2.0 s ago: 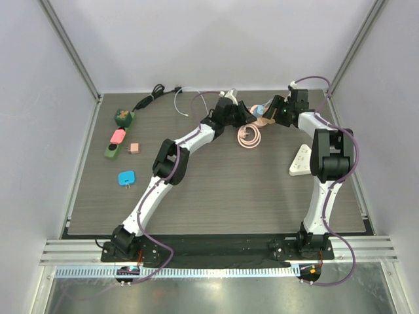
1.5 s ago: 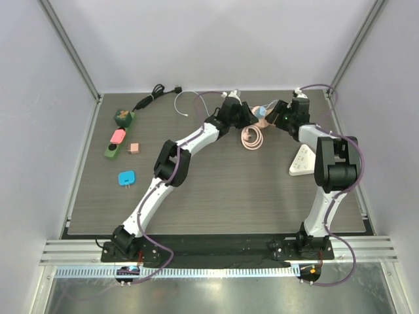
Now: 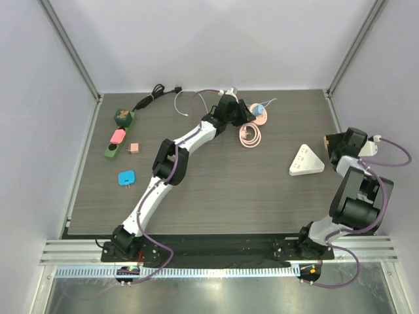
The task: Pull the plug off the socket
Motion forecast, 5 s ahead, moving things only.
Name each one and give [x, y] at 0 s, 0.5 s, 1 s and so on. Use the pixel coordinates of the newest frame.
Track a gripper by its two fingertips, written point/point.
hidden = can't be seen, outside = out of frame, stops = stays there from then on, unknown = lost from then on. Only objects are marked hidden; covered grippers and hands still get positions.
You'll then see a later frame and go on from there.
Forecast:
orange cube adapter: [331, 142] [332, 161] [334, 171] [338, 168] hidden [349, 168] [349, 168] hidden hidden [349, 168] hidden
light blue charger with white cable: [258, 109] [258, 110] [259, 111] [259, 111] [260, 113] [260, 114] hidden hidden hidden hidden [264, 118]
robot's right gripper: [329, 137]/[331, 151] [336, 155]/[337, 168] [329, 165]/[329, 182] [331, 144]/[335, 166] [268, 91]/[282, 105] [254, 108]/[266, 114] [255, 113]/[260, 115] [260, 116]/[265, 118] [262, 115]/[266, 117] stops

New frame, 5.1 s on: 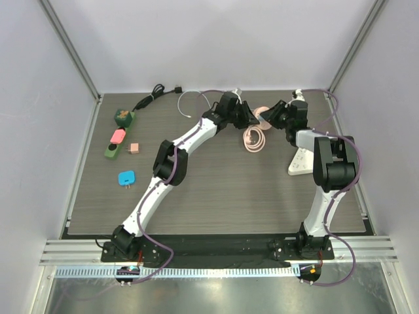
light blue charger with white cable: [264, 118] [263, 100] [270, 96] hidden hidden hidden [330, 186] [324, 190] [324, 191] hidden [324, 191]
round pink socket with coiled cord: [263, 118] [253, 113] [257, 117] [259, 118] [259, 119] [259, 119] [259, 119] [259, 119] [259, 119] hidden [259, 119]
robot's left gripper: [253, 124]/[257, 122] [238, 119]/[238, 119] [237, 124]/[240, 123] [235, 109]/[243, 108] [227, 111]/[235, 109] [225, 117]/[233, 116] [224, 116]/[232, 114] [221, 112]/[228, 110] [204, 112]/[210, 108] [156, 106]/[162, 99] [123, 122]/[138, 111]
robot's right gripper: [263, 114]/[267, 116] [262, 99]/[267, 101] [268, 93]/[273, 94] [292, 42]/[299, 44] [353, 97]/[360, 103] [356, 140]/[362, 147] [335, 175]/[338, 181] [325, 177]/[334, 200] [308, 147]/[320, 168] [220, 112]/[237, 122] [197, 112]/[210, 117]

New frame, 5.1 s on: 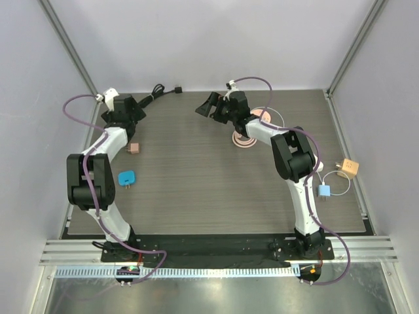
green power strip: hidden [120, 135] [120, 135] [123, 134] [139, 130] [156, 127] [158, 127] [159, 128] [162, 127] stops
bright pink plug: hidden [118, 136] [118, 136] [121, 135] [137, 131] [155, 128] [156, 128] [156, 129] [159, 127] stops
small peach plug: [134, 148] [134, 148] [134, 148] [134, 148] [141, 150] [152, 153] [154, 155] [155, 155] [156, 157] stops
robot's left gripper: [121, 124]/[138, 112] [112, 121]/[131, 113] [115, 125]/[134, 117] [119, 122]/[135, 115] [140, 115]/[155, 109] [155, 106]/[174, 102] [153, 119]/[171, 119] [153, 125]/[166, 128] [158, 121]/[160, 121] [164, 120]/[166, 120] [158, 125]/[172, 124]
robot's right gripper: [196, 111]/[209, 116] [197, 110]/[209, 114] [198, 113]/[208, 117] [198, 113]/[208, 117] [197, 114]/[208, 118] [197, 115]/[207, 120] [193, 117]/[204, 121] [187, 121]/[198, 125] [182, 123]/[193, 127] stops

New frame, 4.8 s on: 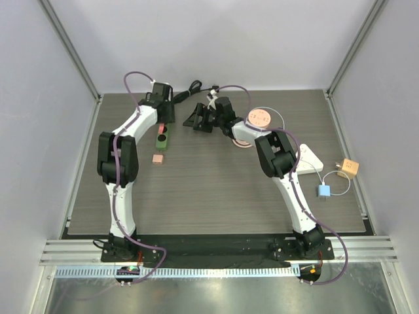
green power strip: [164, 127] [164, 127] [164, 127] [163, 127] [164, 127] [165, 126] [165, 126] [167, 125] [169, 123] [168, 118] [171, 117]
bright pink plug: [162, 126] [162, 126] [162, 126] [162, 125] [163, 125] [166, 124] [166, 124] [168, 124] [169, 122] [170, 116] [170, 103]
robot's left gripper: [162, 122]/[172, 121] [131, 123]/[139, 117] [147, 133]/[149, 129] [147, 132]/[150, 128] [152, 126]/[154, 123] [158, 122]/[158, 121] [159, 126]/[159, 126] [160, 122]/[160, 121] [163, 120]/[163, 120] [164, 117]/[165, 117] [169, 119]/[169, 119]
robot's right gripper: [183, 126]/[193, 129] [169, 130]/[183, 132] [154, 121]/[168, 122] [157, 127]/[167, 128] [163, 126]/[166, 127] [166, 126]/[169, 126] [166, 126]/[169, 126] [166, 125]/[169, 126] [167, 122]/[170, 123] [169, 117]/[171, 119] [169, 98]/[170, 100]

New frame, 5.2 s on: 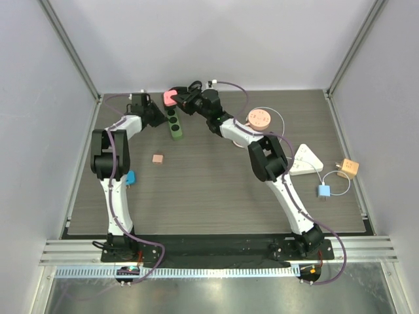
bright pink plug: [170, 98] [210, 88] hidden hidden [234, 116] stops
robot's left gripper: [169, 119]/[169, 119] [170, 123]/[171, 122] [170, 122]/[171, 121] [170, 123]/[171, 120] [169, 123]/[172, 118] [166, 126]/[170, 120] [152, 129]/[156, 120] [151, 127]/[155, 118] [151, 125]/[155, 116] [153, 123]/[157, 114] [162, 124]/[168, 116]
robot's right gripper: [172, 98]/[173, 100] [208, 89]/[211, 91] [232, 96]/[235, 96] [236, 103]/[239, 103] [231, 112]/[237, 111] [206, 116]/[223, 112] [165, 128]/[182, 120] [167, 135]/[182, 127] [170, 133]/[180, 127] [169, 134]/[180, 128] [176, 128]/[176, 128]

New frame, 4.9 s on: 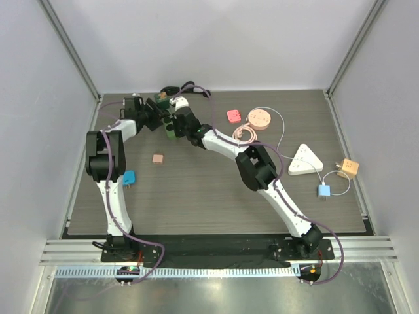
green power strip: [166, 117] [166, 118] [166, 118] [166, 118] [166, 118] [167, 118] [168, 118] [168, 118] [171, 120] [182, 123] [191, 126]
dark green cube adapter: [162, 100] [162, 101] [162, 101] [161, 101] [164, 101] [166, 101] [169, 101] [168, 102] [172, 103] [186, 106] [198, 111]
robot's left gripper: [162, 122]/[169, 114] [148, 133]/[153, 124] [145, 127]/[149, 118] [145, 128]/[149, 119] [148, 125]/[152, 116] [157, 126]/[162, 117] [161, 125]/[167, 116] [165, 122]/[169, 114] [169, 120]/[172, 116] [185, 122]/[189, 119] [191, 125]/[195, 122]
robot's right gripper: [176, 128]/[176, 128] [172, 130]/[183, 127] [164, 135]/[179, 130] [163, 137]/[176, 131] [166, 135]/[176, 131] [168, 134]/[177, 133] [167, 135]/[176, 135] [166, 137]/[175, 136] [173, 133]/[184, 132] [201, 95]/[217, 96] [192, 105]/[206, 106]

